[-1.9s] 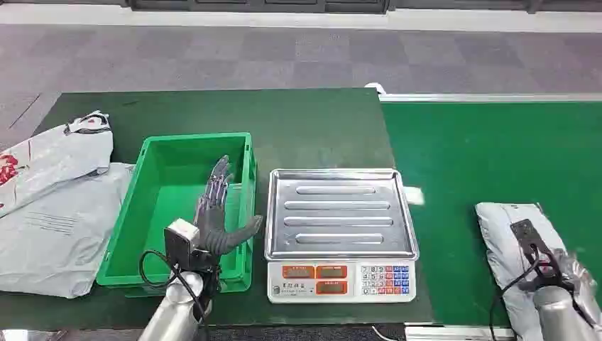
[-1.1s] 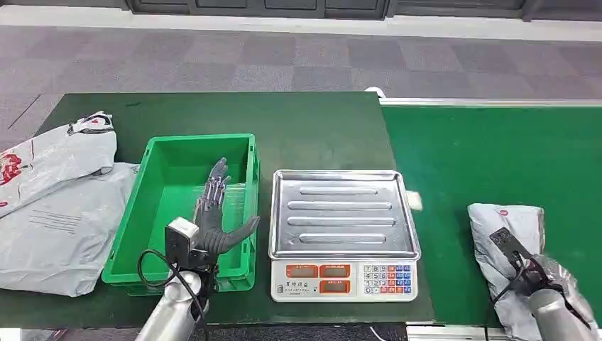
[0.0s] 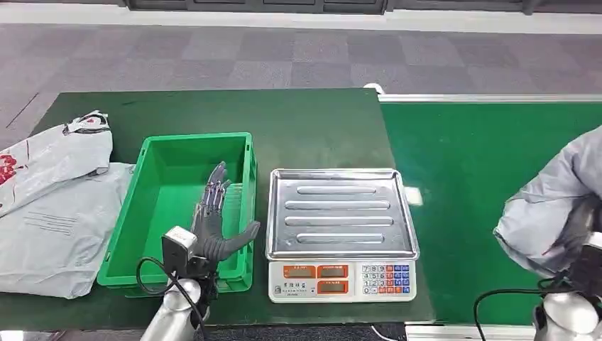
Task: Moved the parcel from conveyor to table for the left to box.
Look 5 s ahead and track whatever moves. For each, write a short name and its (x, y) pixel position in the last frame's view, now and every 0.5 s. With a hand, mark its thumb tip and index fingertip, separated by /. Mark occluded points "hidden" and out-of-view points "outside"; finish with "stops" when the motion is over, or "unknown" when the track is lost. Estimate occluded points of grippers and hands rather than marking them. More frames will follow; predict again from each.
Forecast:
grey mailer parcel with red print and SF logo: (567, 200) (434, 159) (350, 174) (319, 206) (315, 223) (318, 229) (319, 229) (316, 229) (312, 229) (307, 233) (221, 195)
crumpled grey mailer parcel with dark red print: hidden hidden hidden hidden hidden (598, 203) (597, 207) (593, 213) (590, 219) (588, 223) (586, 227)
left robot hand: (257, 223)/(229, 180) (262, 221)/(233, 177) (266, 223)/(239, 177) (273, 228)/(245, 179) (278, 226)/(252, 178) (284, 210)/(257, 160) (289, 201)/(261, 149) (300, 222)/(303, 175) (309, 238)/(326, 206) (309, 241)/(306, 213) (225, 203)/(203, 172)
right robot hand: (567, 235)/(591, 200) (441, 180)/(459, 157) (358, 183)/(365, 161) (327, 213)/(325, 184) (314, 225)/(322, 172) (337, 199)/(372, 132) (364, 178)/(419, 107) (375, 185)/(440, 108) (375, 194)/(440, 118) (379, 197)/(441, 128) (388, 193)/(451, 132)

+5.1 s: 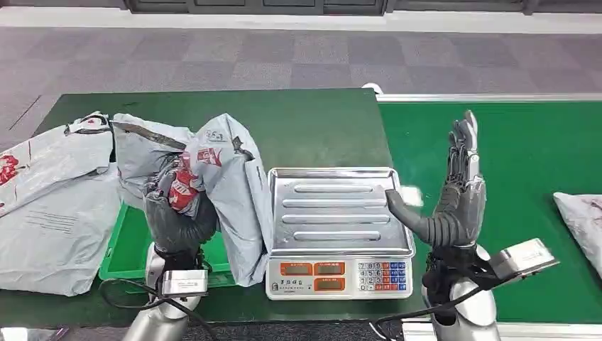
grey mailer parcel with red print and SF logo: (199, 186) (194, 163) (191, 187) (222, 181) (223, 206) (224, 207) (223, 207) (222, 206) stops
crumpled grey mailer parcel with dark red print: (585, 228) (583, 233) (580, 239) (578, 245) (576, 251) (573, 253) (569, 255) (563, 256) (558, 258) (552, 259) (532, 248)
left robot hand: (204, 193)/(179, 162) (211, 167)/(198, 147) (215, 191)/(207, 171) (198, 172)/(133, 131) (187, 176)/(115, 139) (210, 185)/(164, 147) (269, 222)/(253, 161) (275, 216)/(256, 164) (278, 211)/(256, 160) (280, 205)/(257, 155) (279, 205)/(257, 155)
right robot hand: (389, 192)/(453, 133) (391, 188)/(459, 130) (394, 189)/(463, 134) (413, 184)/(487, 134) (420, 188)/(494, 143) (434, 180)/(508, 138) (486, 180)/(562, 148) (546, 222)/(600, 203) (554, 265)/(599, 237) (563, 308)/(598, 271) (536, 276)/(564, 252)

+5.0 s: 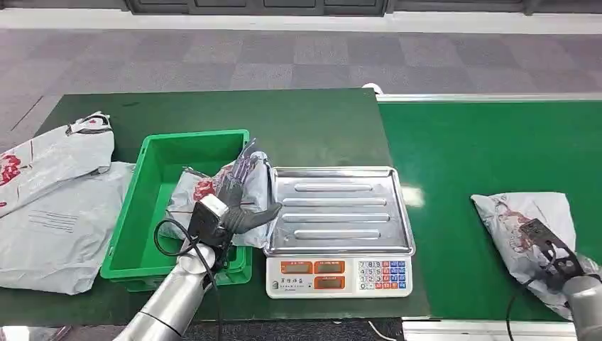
crumpled grey mailer parcel with dark red print: (532, 248) (523, 239) (508, 172) (494, 106) (416, 144) (338, 183) (328, 199) (334, 209) (339, 217) (339, 222) (338, 229)
left robot hand: (279, 205)/(257, 155) (279, 205)/(257, 155) (282, 204)/(259, 154) (285, 203)/(261, 153) (287, 205)/(263, 153) (288, 208)/(266, 153) (282, 206)/(258, 154) (272, 202)/(247, 154) (264, 198)/(236, 152) (256, 188)/(220, 138) (250, 179)/(206, 128)
right robot hand: (536, 276)/(564, 252) (523, 262)/(536, 236) (496, 204)/(524, 173) (469, 146)/(513, 110) (403, 182)/(426, 150) (336, 217)/(340, 190) (334, 216)/(341, 175) (347, 205)/(363, 148) (358, 198)/(380, 127) (356, 214)/(372, 146) (354, 249)/(351, 180)

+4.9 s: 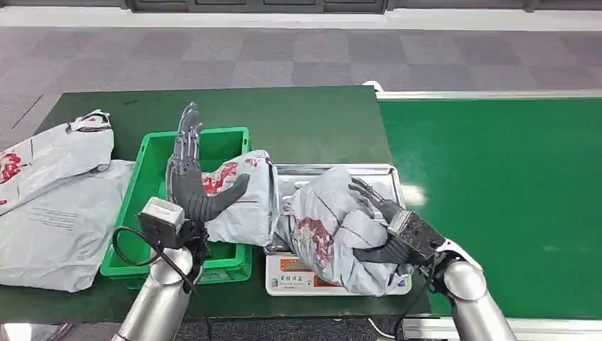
grey mailer parcel with red print and SF logo: (226, 200) (221, 200) (212, 203) (212, 204) (235, 203) (233, 211) (226, 211) (226, 211) (226, 211) (224, 210) (131, 234)
crumpled grey mailer parcel with dark red print: (339, 230) (337, 226) (353, 231) (365, 234) (367, 234) (365, 234) (362, 237) (366, 242) (367, 242) (362, 235) (258, 205)
left robot hand: (245, 177)/(199, 124) (268, 187)/(234, 145) (278, 205)/(268, 160) (294, 224)/(300, 172) (318, 251)/(325, 185) (347, 247)/(359, 203) (340, 242)/(350, 191) (346, 241)/(353, 211) (345, 232)/(345, 215) (337, 211)/(317, 195) (207, 185)/(185, 172)
right robot hand: (355, 252)/(350, 186) (350, 235)/(357, 160) (378, 210)/(410, 137) (394, 197)/(441, 124) (378, 208)/(418, 135) (374, 213)/(411, 141) (379, 218)/(420, 144) (386, 212)/(431, 141) (392, 206)/(438, 139) (395, 202)/(441, 139) (404, 204)/(451, 146)

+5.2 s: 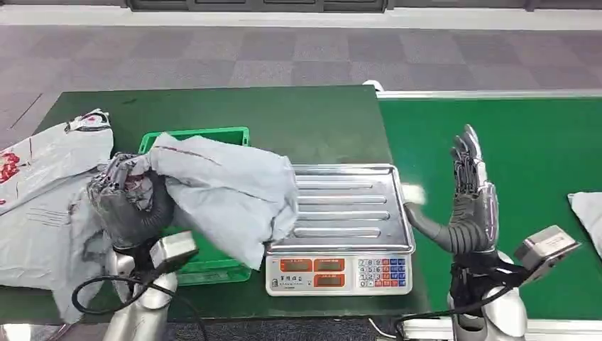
grey mailer parcel with red print and SF logo: (94, 243) (58, 259) (66, 252) (74, 246) (75, 250) stops
crumpled grey mailer parcel with dark red print: (216, 193) (195, 181) (206, 199) (224, 207) stops
small pale grey mailer parcel: (591, 219) (588, 223) (586, 229) (584, 234) (582, 240) (579, 245) (576, 250) (573, 253) (568, 256) (562, 258) (532, 228)
left robot hand: (155, 174)/(132, 163) (155, 178)/(139, 168) (187, 202)/(172, 187) (216, 221)/(202, 196) (227, 214)/(197, 170) (220, 219)/(187, 159) (220, 229)/(207, 167) (240, 224)/(229, 169) (267, 214)/(245, 168) (270, 209)/(245, 165) (265, 207)/(240, 164)
right robot hand: (407, 205)/(454, 149) (406, 206)/(456, 150) (404, 208)/(451, 148) (400, 210)/(446, 147) (402, 208)/(449, 149) (414, 196)/(470, 140) (442, 188)/(507, 138) outside outside outside (576, 268)/(600, 252)

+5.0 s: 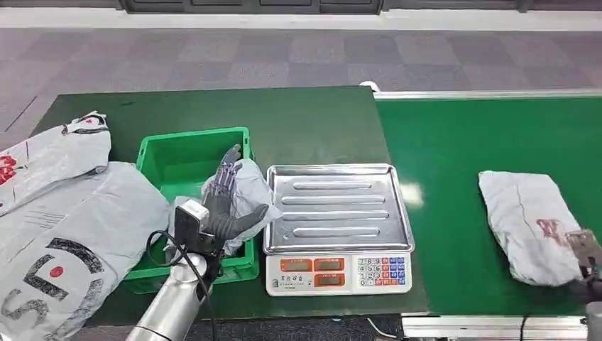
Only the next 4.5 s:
small pale grey mailer parcel: (532, 228) (516, 197) (503, 204) (490, 212) (483, 214) (481, 177) (479, 117) (416, 113) (320, 194) (304, 211)
left robot hand: (265, 207)/(240, 164) (269, 207)/(247, 165) (271, 207)/(250, 165) (273, 207)/(252, 165) (272, 206)/(251, 165) (268, 207)/(246, 167) (262, 209)/(239, 169) (260, 207)/(238, 165) (263, 206)/(241, 164) (264, 205)/(244, 164)
right robot hand: (576, 268)/(600, 252) (591, 191)/(601, 179) (544, 217)/(558, 193) (497, 242)/(516, 207) (479, 250)/(494, 215) (481, 219)/(496, 190) (484, 170)/(505, 145) (429, 172)/(444, 140) (340, 232)/(340, 196) (322, 242)/(310, 211)

